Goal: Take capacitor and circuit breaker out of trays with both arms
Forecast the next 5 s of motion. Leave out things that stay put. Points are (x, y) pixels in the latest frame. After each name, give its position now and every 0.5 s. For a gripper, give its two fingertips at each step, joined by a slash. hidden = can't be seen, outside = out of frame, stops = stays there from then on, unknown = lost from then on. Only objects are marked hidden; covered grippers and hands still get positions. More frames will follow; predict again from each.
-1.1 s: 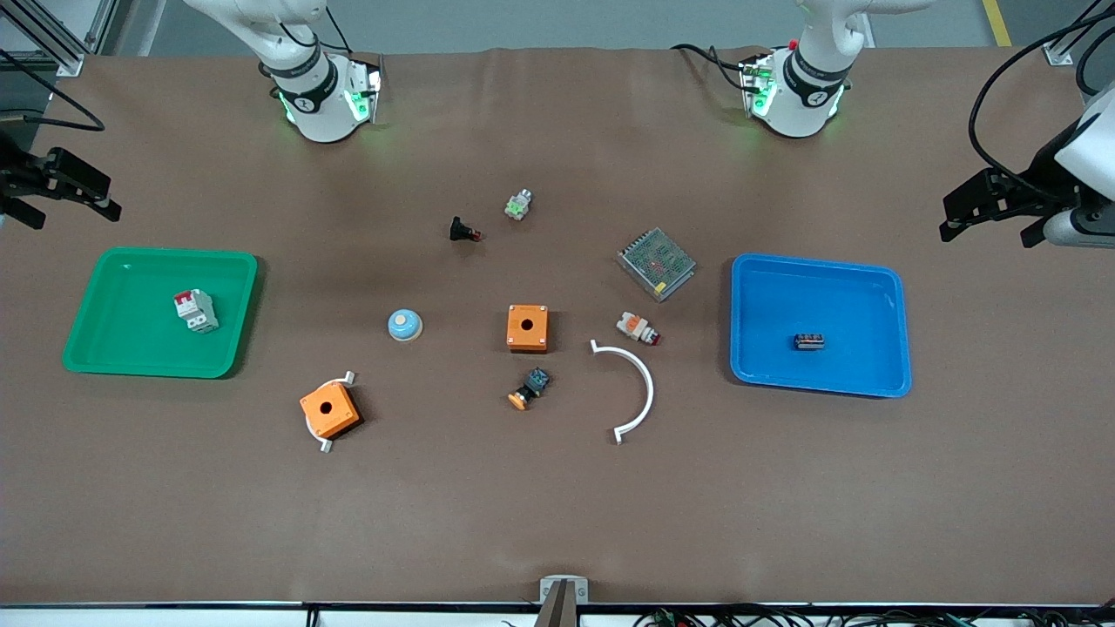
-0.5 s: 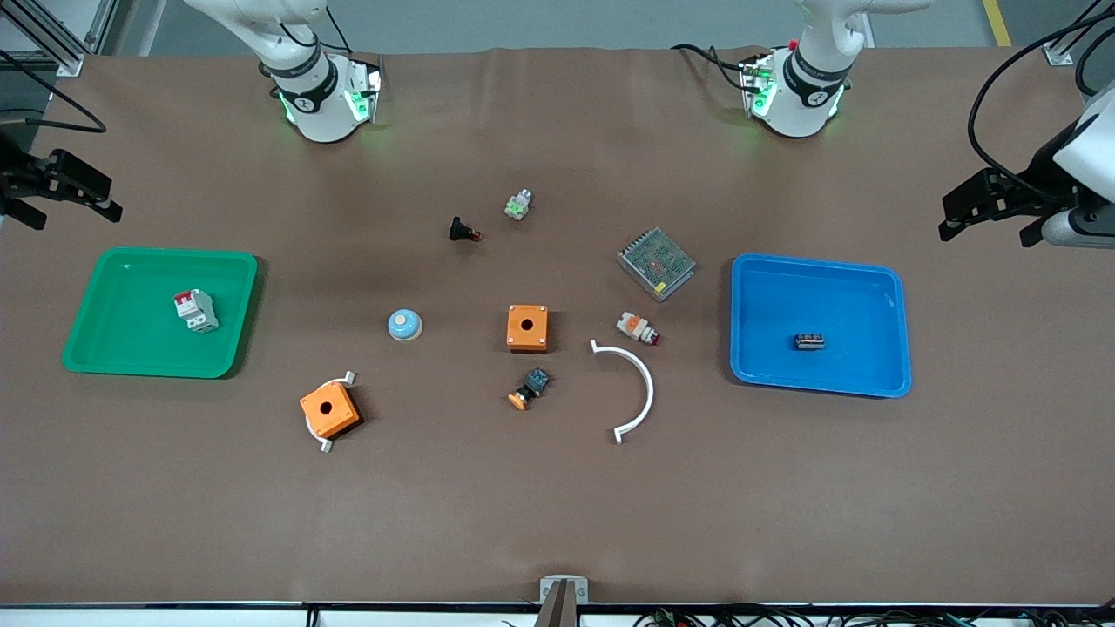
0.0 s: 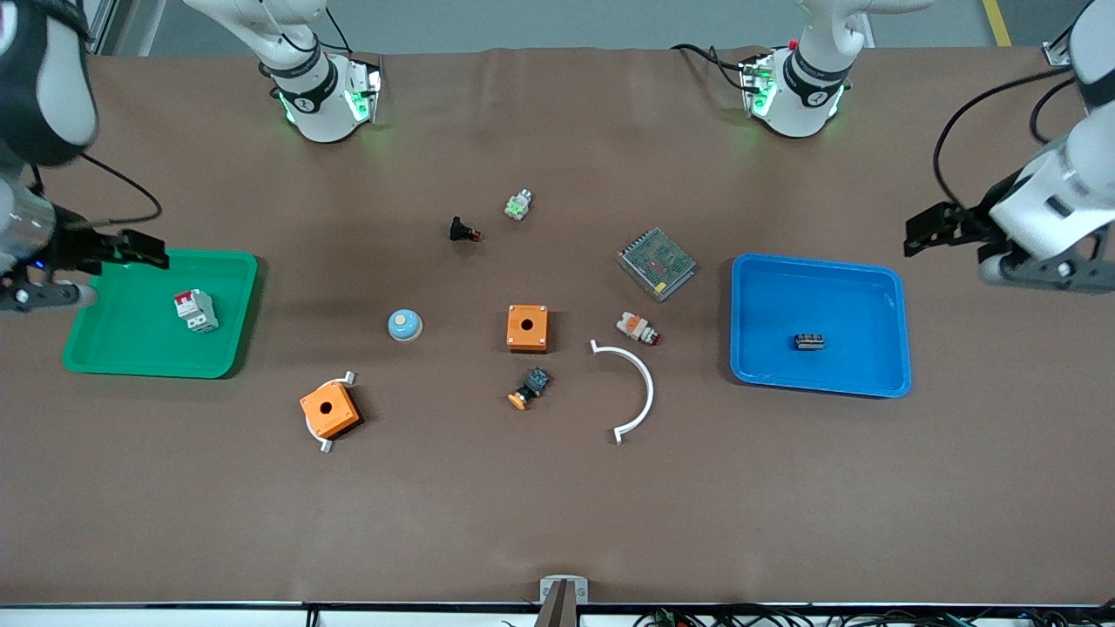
white and red circuit breaker: (195, 310) (195, 310) (195, 310) (195, 310) (203, 311) (233, 316) (264, 321) (304, 327) (367, 336) (429, 345) (449, 348)
small black capacitor: (808, 341) (808, 341) (808, 341) (808, 341) (794, 346) (743, 361) (692, 376) (649, 387) (625, 388) (600, 390) (595, 393)
robot's left gripper: (908, 252)/(975, 258) (855, 292)/(910, 298) (807, 321)/(855, 327) (791, 330)/(836, 335) (797, 332)/(823, 335) (785, 353)/(810, 354) (699, 377)/(724, 372) (617, 388)/(640, 380) (580, 382)/(602, 374) (576, 388)/(606, 377) (606, 409)/(647, 389)
robot's right gripper: (103, 268)/(165, 263) (158, 298)/(209, 285) (157, 317)/(205, 300) (159, 321)/(205, 303) (183, 324)/(214, 311) (184, 324)/(202, 316) (197, 334)/(219, 325) (329, 331)/(351, 327) (412, 345)/(432, 341) (443, 355)/(462, 352) (427, 362)/(468, 356)

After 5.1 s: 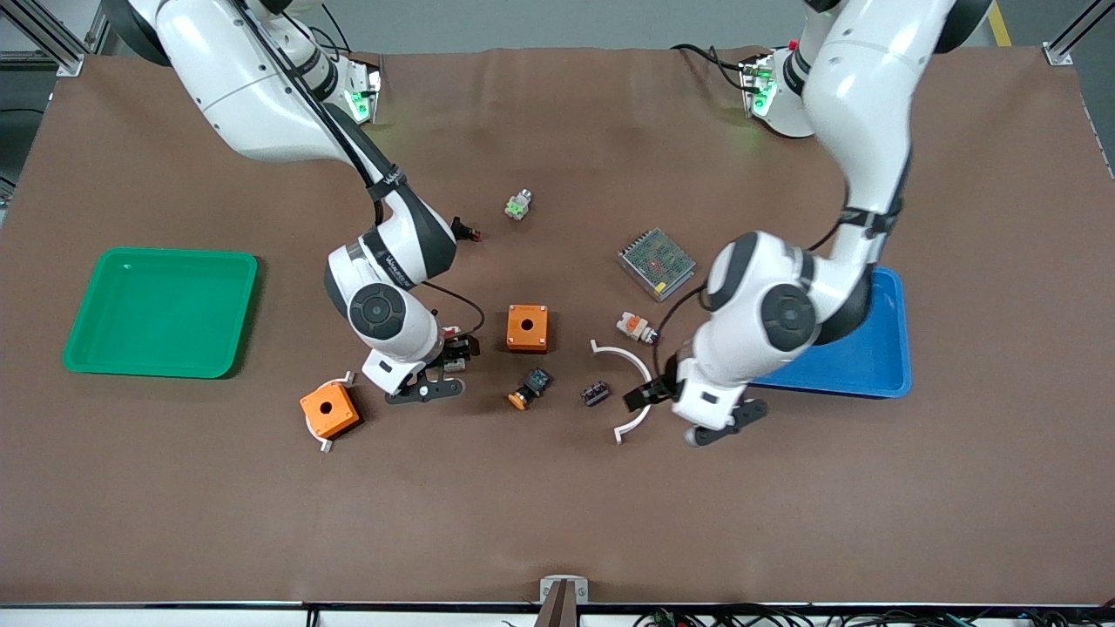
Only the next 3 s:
robot's left gripper: (630, 405)/(673, 386) (760, 384)/(814, 375) (877, 356)/(942, 363) (953, 304)/(1030, 313) (959, 271)/(1040, 277) (943, 258)/(1022, 262) (961, 265)/(1043, 270)
robot's right gripper: (421, 362)/(467, 355) (389, 361)/(441, 356) (295, 321)/(360, 320) (126, 269)/(196, 284) (68, 255)/(137, 264) (44, 229)/(115, 234) (44, 230)/(116, 235)

